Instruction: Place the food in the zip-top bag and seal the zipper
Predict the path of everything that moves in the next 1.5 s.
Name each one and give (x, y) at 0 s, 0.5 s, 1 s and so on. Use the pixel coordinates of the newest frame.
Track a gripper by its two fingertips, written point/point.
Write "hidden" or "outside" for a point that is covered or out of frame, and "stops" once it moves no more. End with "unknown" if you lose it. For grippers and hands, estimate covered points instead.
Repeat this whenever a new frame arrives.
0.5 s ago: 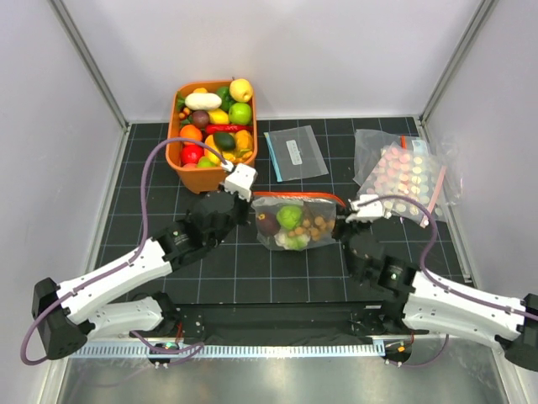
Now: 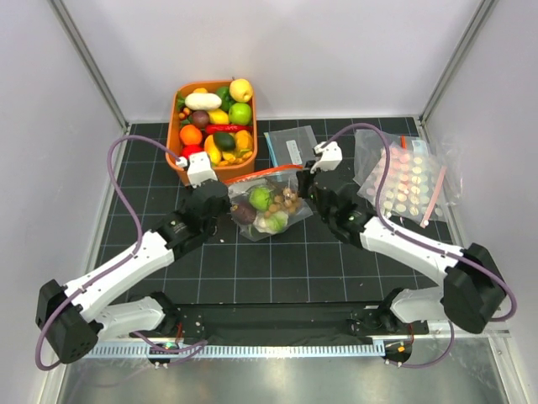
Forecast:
robot's left gripper: (216, 187)/(217, 187) (177, 193)/(207, 178) (204, 193)/(233, 188) (217, 191)/(245, 189)
robot's right gripper: (300, 172)/(301, 172) (300, 165)/(330, 168) (343, 182)/(372, 195) (345, 183)/(374, 195)

